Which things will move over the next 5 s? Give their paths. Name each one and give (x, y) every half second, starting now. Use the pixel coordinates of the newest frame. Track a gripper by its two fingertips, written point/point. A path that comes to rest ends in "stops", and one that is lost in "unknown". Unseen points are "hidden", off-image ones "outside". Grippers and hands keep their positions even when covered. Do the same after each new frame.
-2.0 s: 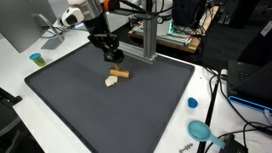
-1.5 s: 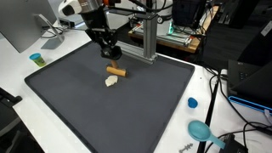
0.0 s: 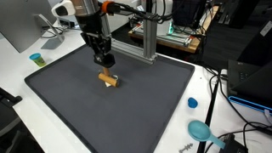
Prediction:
wooden roller with black grip block: (106, 72) (109, 69) (111, 66) (113, 62) (103, 51) (103, 54) (105, 61) (108, 69) (111, 71) (114, 73) (114, 72)
gripper: (99, 56)/(106, 59) (100, 56)/(107, 59) (105, 56)/(112, 58) (103, 51)/(111, 52) (91, 33)/(103, 32) (99, 51)/(109, 47) (102, 56)/(112, 51) (102, 57)/(110, 52) (108, 58)/(116, 53) (112, 62)/(120, 57) (111, 61)/(119, 56)

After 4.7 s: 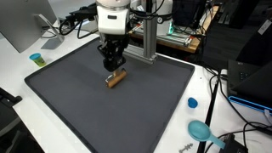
wooden roller with black grip block: (115, 73) (114, 72) (112, 71) (111, 70) (114, 74) (119, 78) (122, 81) (119, 75) (116, 73) (114, 72) (113, 72)
gripper: (112, 62)/(120, 57) (111, 57)/(118, 53) (108, 56)/(115, 52) (109, 61)/(116, 57) (114, 64)/(121, 59) (116, 68)/(122, 62) (119, 70)/(125, 63) (116, 63)/(123, 58) (112, 63)/(119, 57) (112, 64)/(119, 58) (110, 66)/(117, 60)

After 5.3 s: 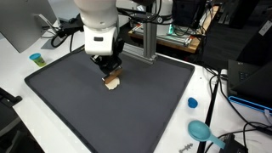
wooden roller with black grip block: (111, 71) (109, 71) (108, 73) (107, 75) (107, 69) (108, 63) (110, 67) (113, 74) (116, 80) (113, 76) (111, 72)
gripper: (108, 66)/(115, 60) (104, 65)/(112, 60) (98, 54)/(108, 51) (101, 63)/(112, 60) (106, 46)/(115, 43) (103, 49)/(113, 46) (103, 57)/(111, 54) (104, 63)/(113, 59) (111, 69)/(119, 65) (110, 69)/(119, 65) (106, 59)/(116, 55)

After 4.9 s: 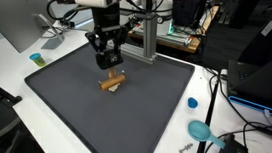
wooden roller with black grip block: (111, 72) (108, 73) (107, 71) (103, 52) (109, 25) (120, 21) (127, 18) (133, 22) (131, 25) (133, 22) (134, 20)
gripper: (106, 59)/(116, 55) (104, 64)/(113, 61) (103, 63)/(113, 60) (92, 40)/(103, 40) (104, 1)/(116, 4) outside/(126, 1) outside (128, 7)/(135, 9) (127, 7)/(133, 9) (130, 3)/(137, 5) (131, 4)/(137, 6)

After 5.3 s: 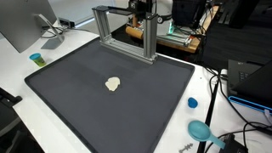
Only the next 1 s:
gripper: (131, 3)/(138, 6) (132, 1)/(144, 4) outside

